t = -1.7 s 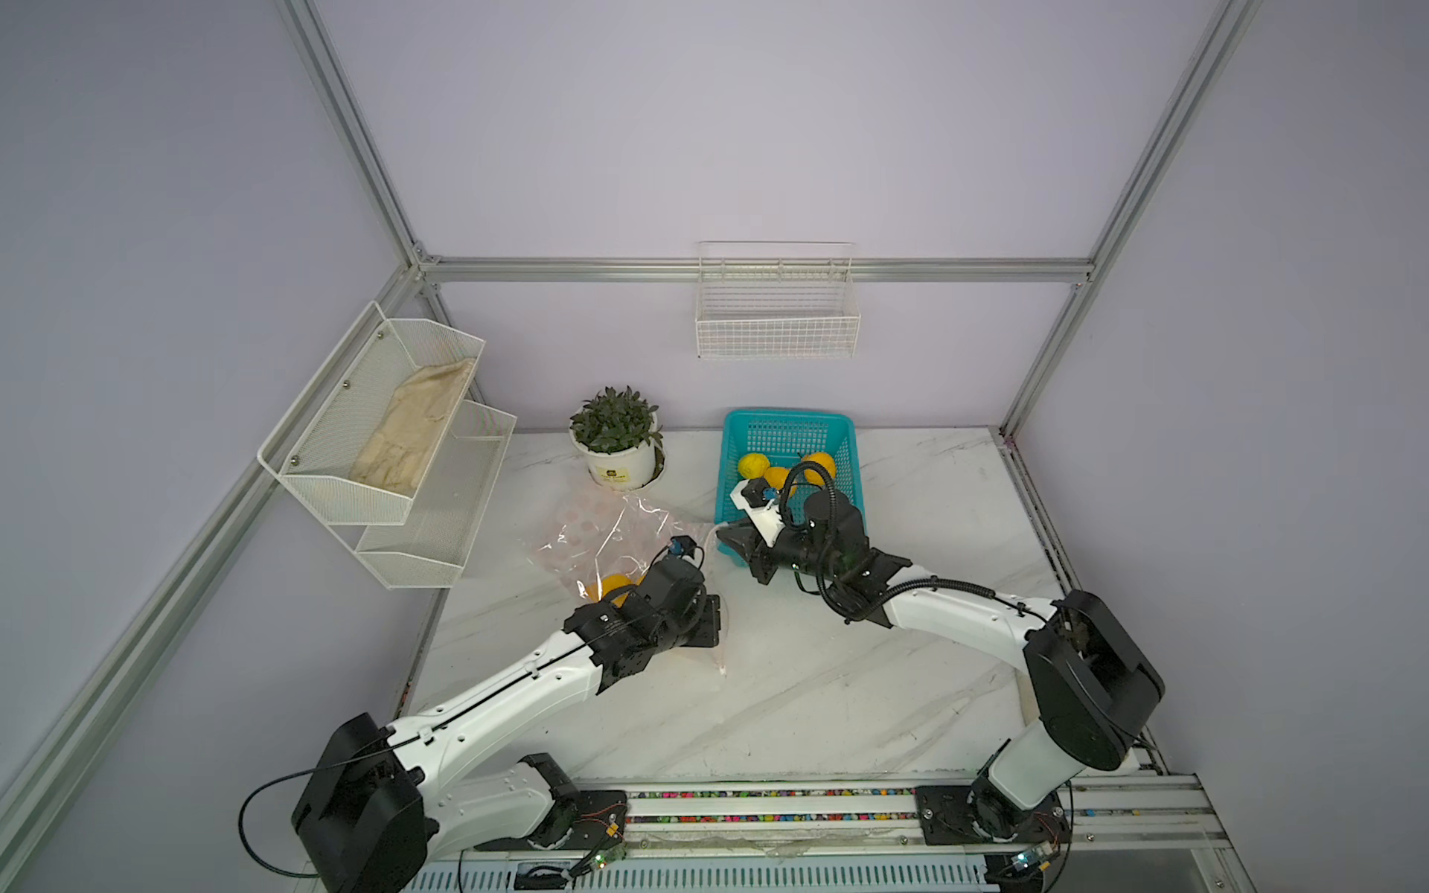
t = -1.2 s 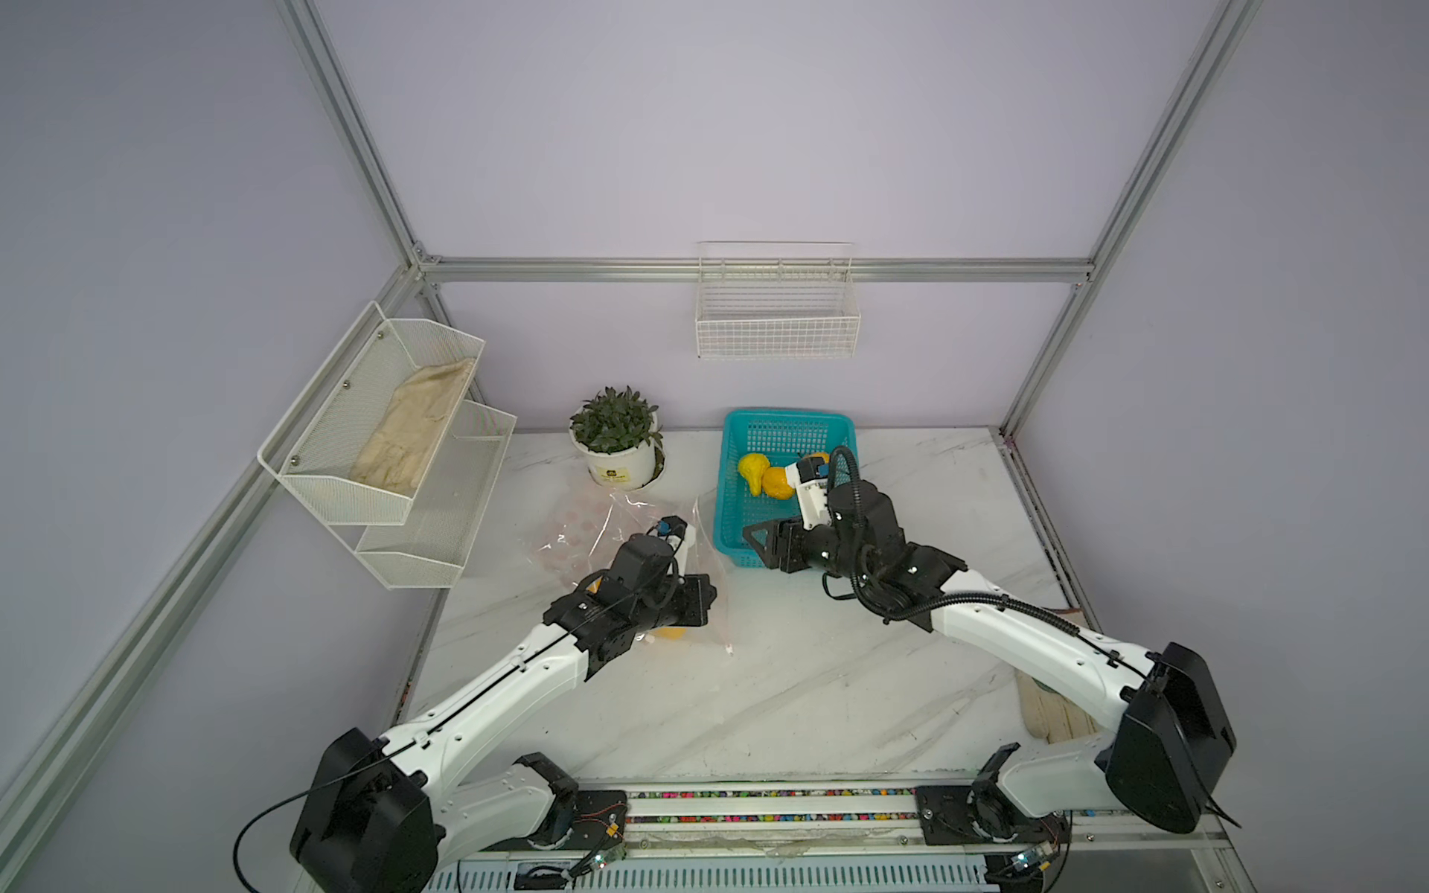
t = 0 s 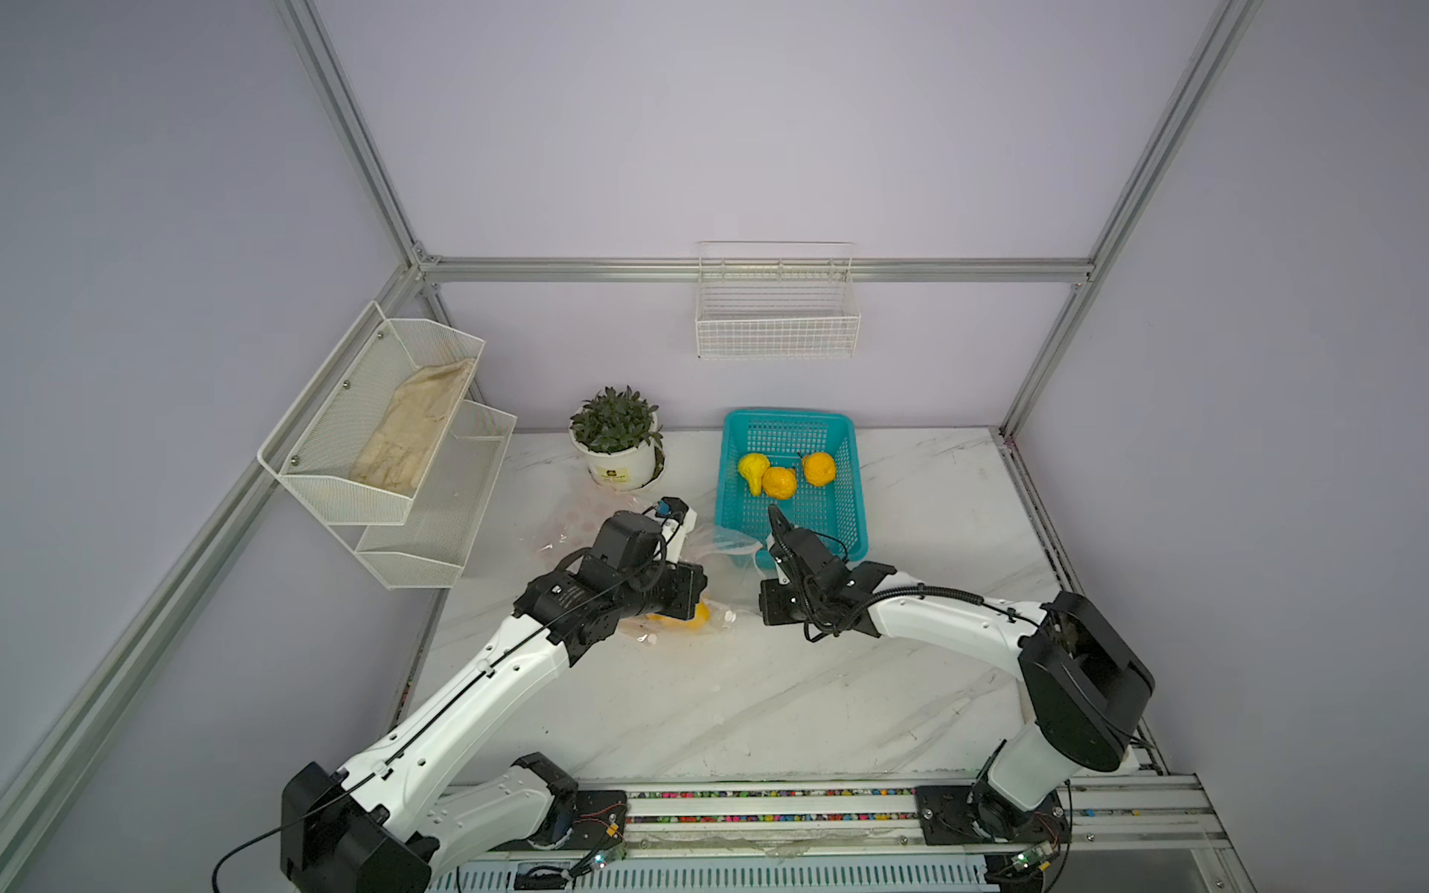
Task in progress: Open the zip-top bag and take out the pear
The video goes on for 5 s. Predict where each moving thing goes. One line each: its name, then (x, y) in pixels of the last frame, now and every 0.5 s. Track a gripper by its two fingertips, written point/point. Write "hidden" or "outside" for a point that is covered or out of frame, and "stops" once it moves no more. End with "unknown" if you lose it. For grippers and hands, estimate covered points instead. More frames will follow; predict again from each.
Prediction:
clear zip-top bag: (685, 587) (685, 589) (679, 598) (674, 611) (669, 622) (668, 629) (668, 632) (668, 633) (670, 634) (678, 636) (682, 640)
yellow pear: (690, 614) (676, 616) (688, 618) (679, 633) (672, 644) (676, 648) (688, 654) (698, 654) (712, 652) (748, 588) (775, 495)
robot's left gripper: (705, 581)/(705, 581) (710, 593)/(711, 594) (718, 589)/(719, 590) (690, 590)/(715, 598) (634, 605)/(648, 602) (647, 644)/(657, 640) (659, 650)/(669, 647) (668, 647)/(678, 645) (659, 641)/(668, 638) (656, 638)/(665, 635) (643, 644)/(657, 639)
robot's right gripper: (762, 601)/(768, 601) (754, 581)/(770, 572) (709, 600)/(712, 587) (698, 626)/(699, 603) (697, 645)/(697, 613) (690, 666)/(691, 623) (682, 676)/(686, 630) (681, 683)/(680, 646) (702, 674)/(705, 635) (751, 628)/(761, 588) (763, 484)/(790, 473)

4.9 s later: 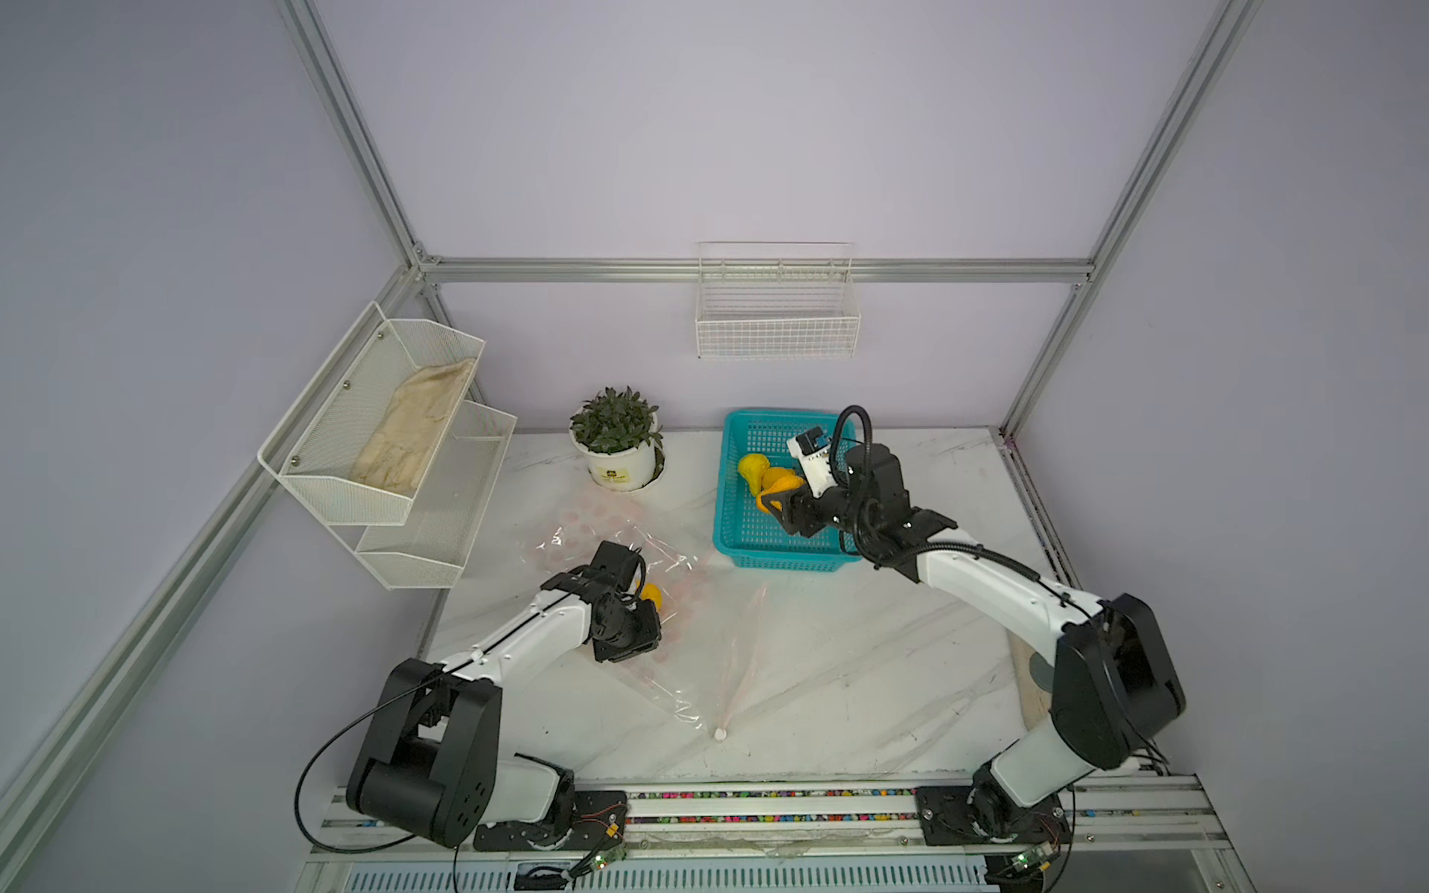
clear zip-top bag: (681, 641) (685, 638) (683, 640) (680, 641) (674, 641) (671, 637) (669, 632) (667, 630) (662, 630) (655, 632) (650, 632)
yellow pear: (779, 491) (759, 511) (757, 518) (758, 526) (766, 513) stops
yellow pear: hidden hidden hidden hidden (598, 614) hidden hidden hidden hidden (586, 639) (576, 645)
robot's left gripper: (644, 647)/(657, 643) (643, 633)/(657, 628) (660, 629)/(677, 624) (721, 651)/(752, 656) (722, 665)/(729, 666) (714, 634)/(714, 634) (722, 634)/(722, 634) (717, 631)/(717, 631) (716, 605)/(748, 606) (601, 582)/(630, 571) (588, 617)/(607, 611)
robot's right gripper: (764, 498)/(791, 482) (746, 505)/(772, 501) (738, 499)/(771, 495) (759, 479)/(795, 471) (793, 523)/(824, 515) (761, 631)/(773, 619) (721, 630)/(725, 627) (689, 620)/(694, 617) (679, 617)/(685, 614) (677, 621)/(683, 617) (672, 632)/(678, 627)

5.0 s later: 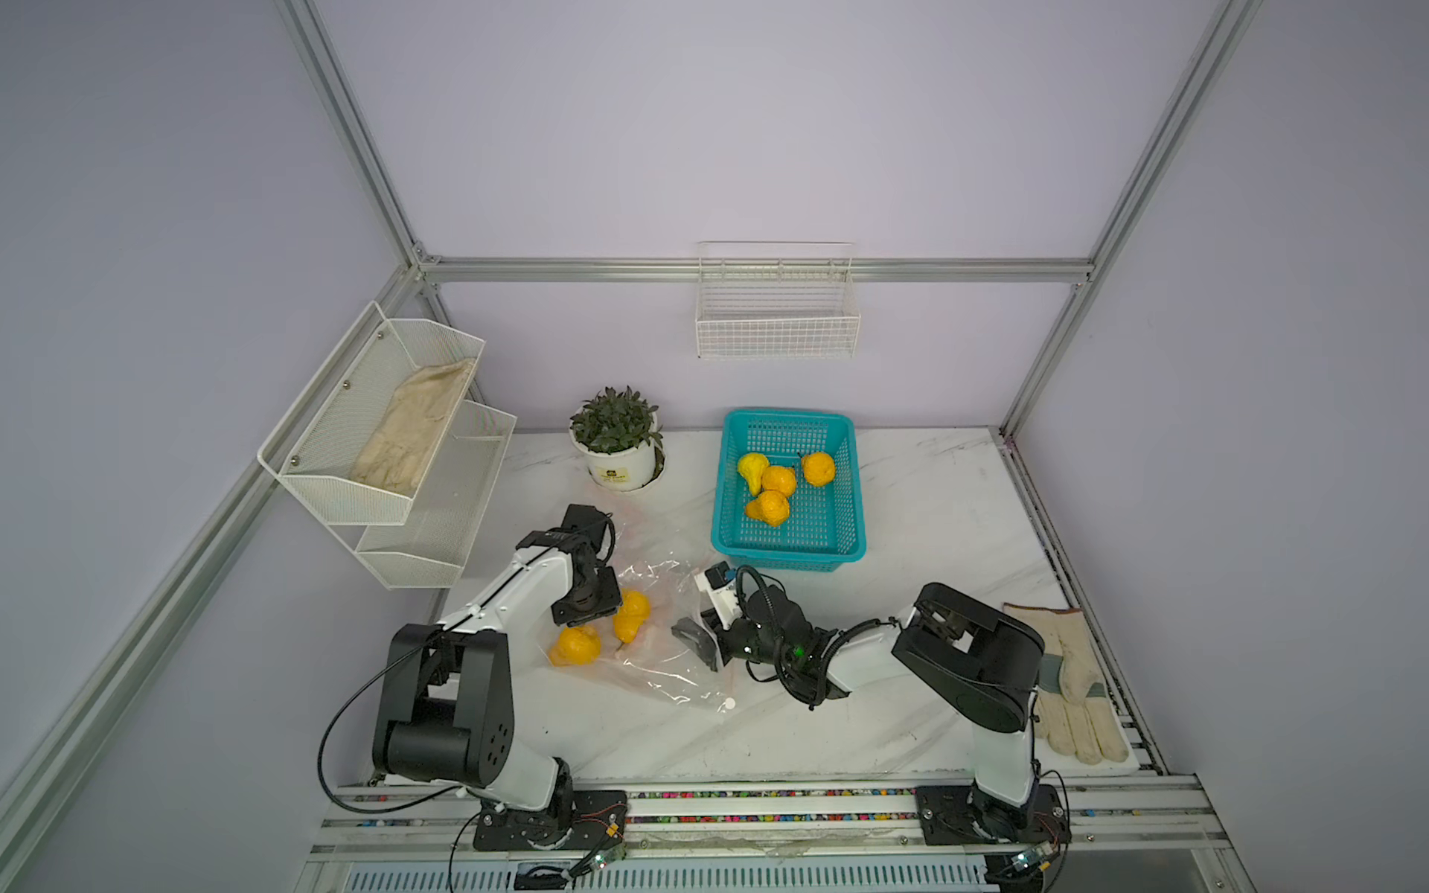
clear zip-top bag: (650, 632) (652, 634) (650, 626) (650, 625) (650, 629) (650, 634) (650, 638) (661, 632) (672, 633) (680, 637) (682, 640)
yellow pear: (632, 614) (656, 612) (659, 604) (659, 603) (662, 614) (667, 627) (672, 641) (718, 638) (768, 578) (805, 524) (820, 532)
robot's left gripper: (588, 617)/(607, 611) (618, 627)/(639, 622) (605, 610)/(634, 603) (610, 582)/(638, 572) (651, 600)/(673, 591) (661, 607)/(678, 599) (660, 606)/(675, 600) (653, 601)/(667, 594) (651, 599)/(666, 592) (638, 608)/(657, 599) (642, 571)/(661, 562)
robot's right gripper: (672, 632)/(678, 627) (657, 634)/(675, 614) (659, 623)/(690, 595) (663, 622)/(692, 595) (658, 617)/(691, 589) (644, 642)/(678, 609) (658, 652)/(680, 625) (697, 652)/(718, 627) (760, 598)/(784, 579) (780, 501)/(807, 495) (783, 511)/(824, 505)

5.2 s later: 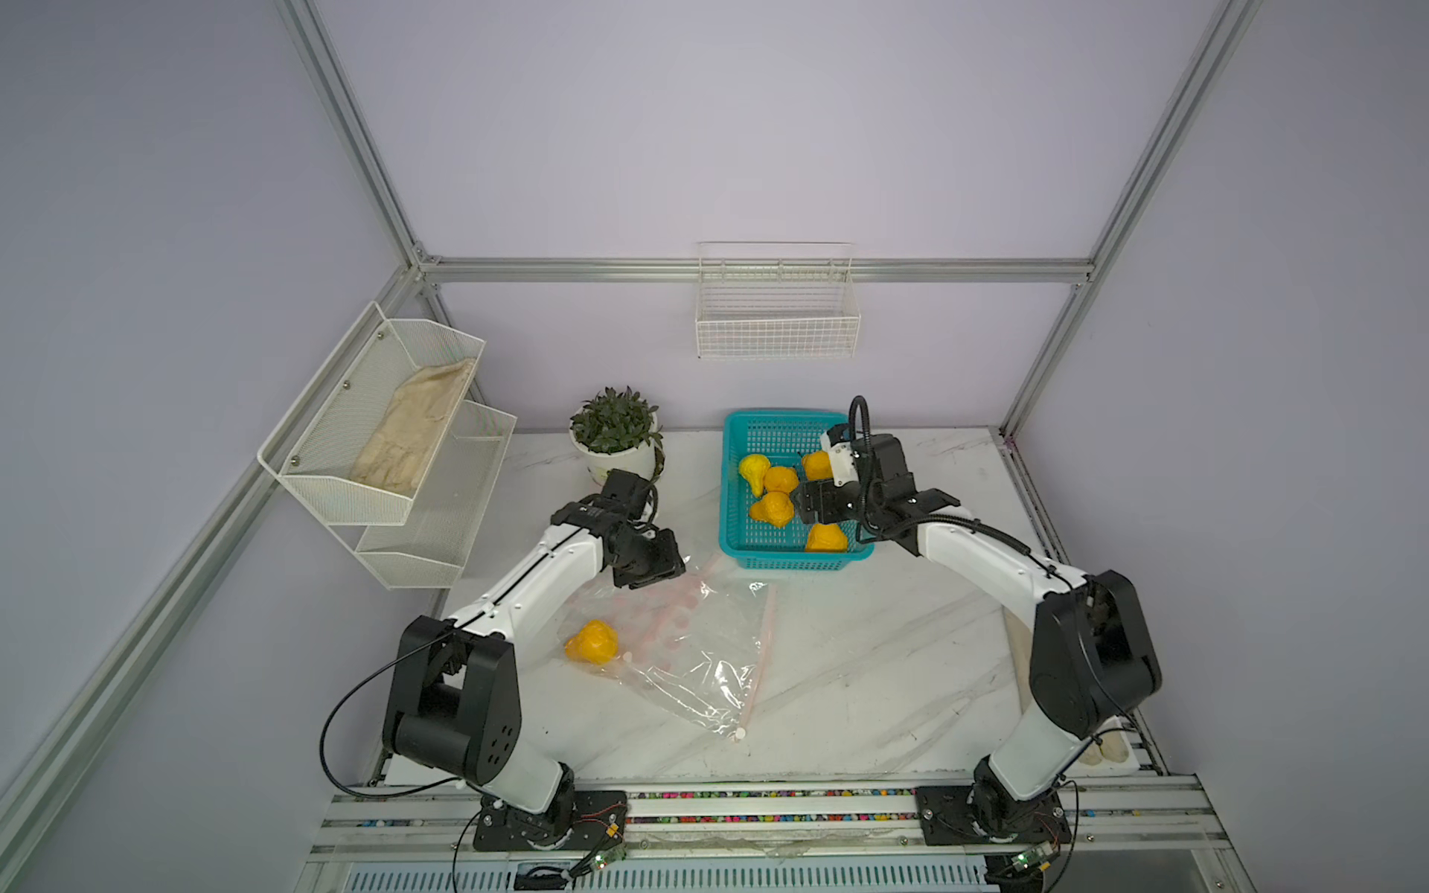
clear zip-top bag: (683, 641) (683, 641) (683, 641) (688, 633) (694, 625) (699, 618) (706, 612) stops
robot's left gripper: (665, 576)/(686, 569) (744, 633)/(772, 638) (742, 661)/(764, 669) (743, 632)/(744, 632) (741, 615)/(742, 615) (755, 605)/(755, 605) (767, 599)/(768, 599) (778, 592)/(778, 592) (777, 594)/(778, 594) (796, 603)/(797, 603) (808, 618)/(824, 624)
robot's right gripper: (791, 495)/(833, 488) (813, 524)/(855, 517) (821, 537)/(862, 529) (810, 592)/(823, 588) (736, 631)/(742, 627) (719, 624)/(725, 622) (730, 606)/(736, 606) (744, 586)/(749, 586) (741, 597)/(746, 595) (744, 598)/(748, 595) (749, 605)/(753, 602)

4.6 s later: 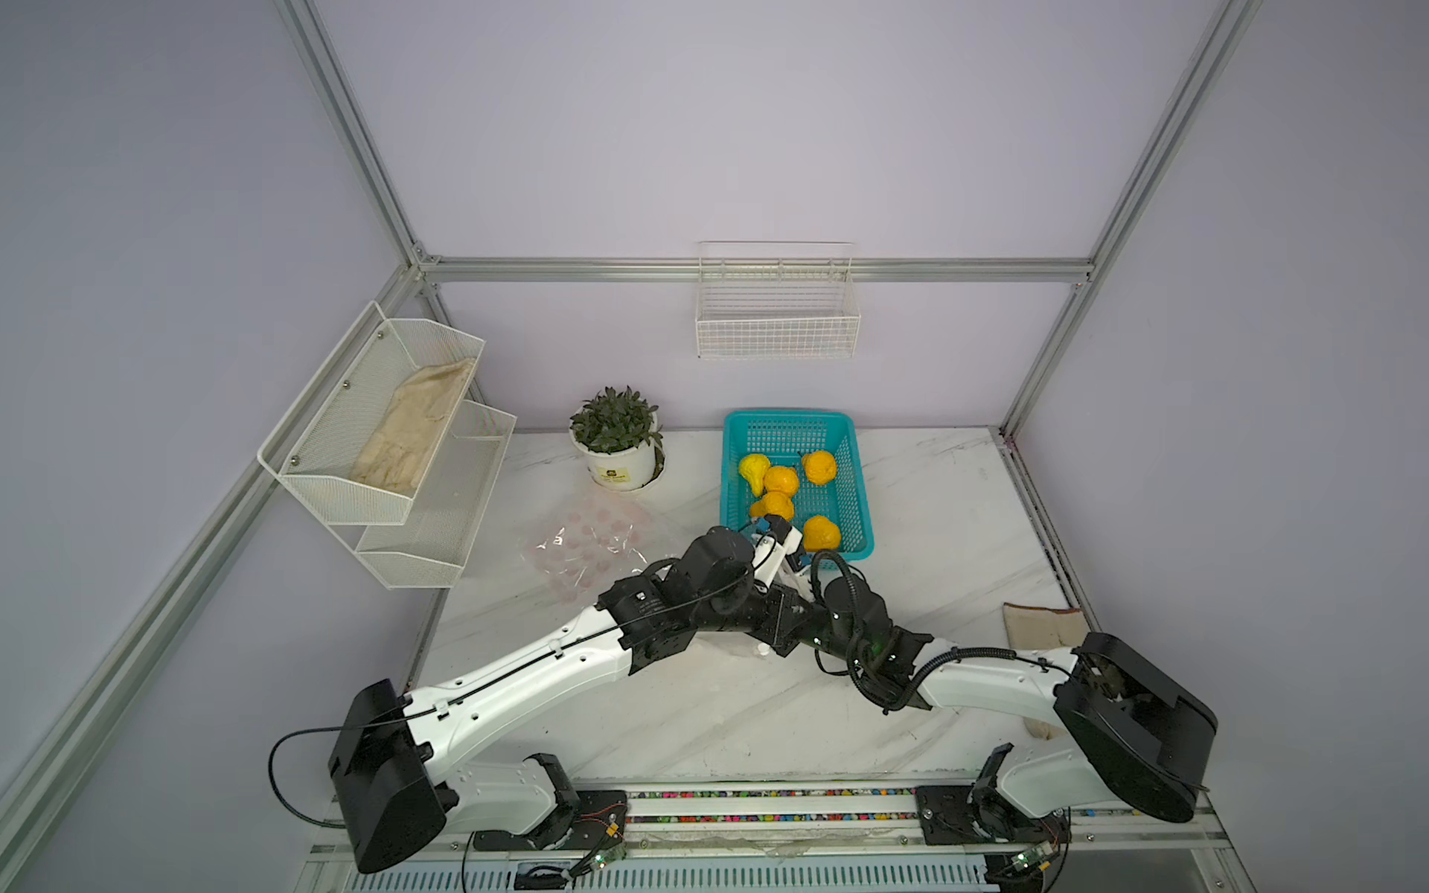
clear zip-top bag: (714, 612) (711, 615) (706, 618) (702, 622) (700, 627) (697, 633) (693, 636) (687, 627) (680, 621) (675, 632) (672, 638)
robot's left gripper: (813, 612)/(813, 612) (795, 611)/(822, 622) (628, 595)/(668, 582) (605, 651)/(637, 633) (610, 641)/(641, 622) (639, 639)/(654, 631) (651, 633)/(652, 633) (653, 567)/(654, 567) (629, 573)/(629, 573) (626, 605)/(647, 596) (548, 627)/(589, 597)
robot's right gripper: (743, 601)/(747, 598) (749, 608)/(753, 604) (739, 626)/(743, 622) (734, 632)/(738, 627) (732, 639)/(736, 634) (721, 645)/(726, 636) (702, 677)/(707, 662) (717, 656)/(725, 644) (721, 657)/(730, 649) (725, 667)/(733, 659) (722, 673)/(728, 665)

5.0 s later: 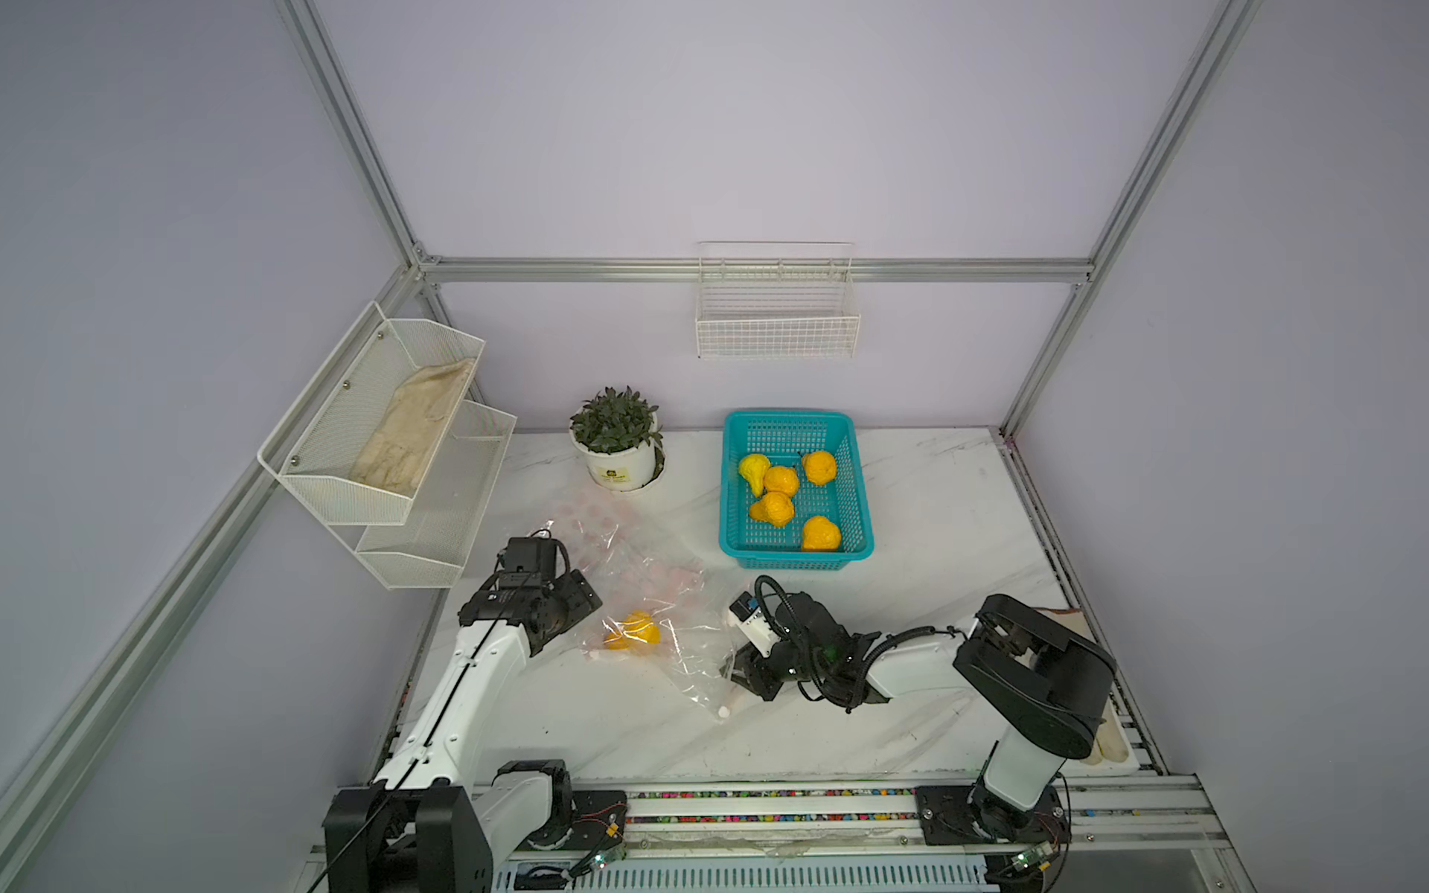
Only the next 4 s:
clear zip-top bag: (672, 638) (674, 636) (672, 612) (672, 615) (672, 610) (673, 595) stops
yellow pear: (634, 630) (639, 636) (652, 603) (653, 615) (660, 607) (669, 588) (675, 582) stops
robot's left gripper: (548, 627)/(589, 597) (601, 621)/(602, 621) (582, 568)/(583, 568) (593, 613)/(614, 599) (600, 609)/(627, 594) (622, 601)/(648, 586) (617, 587)/(645, 576) (613, 534)/(642, 524) (660, 572)/(684, 564)
robot's right gripper: (722, 673)/(728, 665) (723, 671)/(727, 666) (727, 660)/(731, 657) (727, 667)/(737, 658) (704, 641)/(717, 625) (695, 634)/(705, 614) (698, 631)/(704, 618) (703, 622)/(710, 609) (695, 614)/(708, 593)

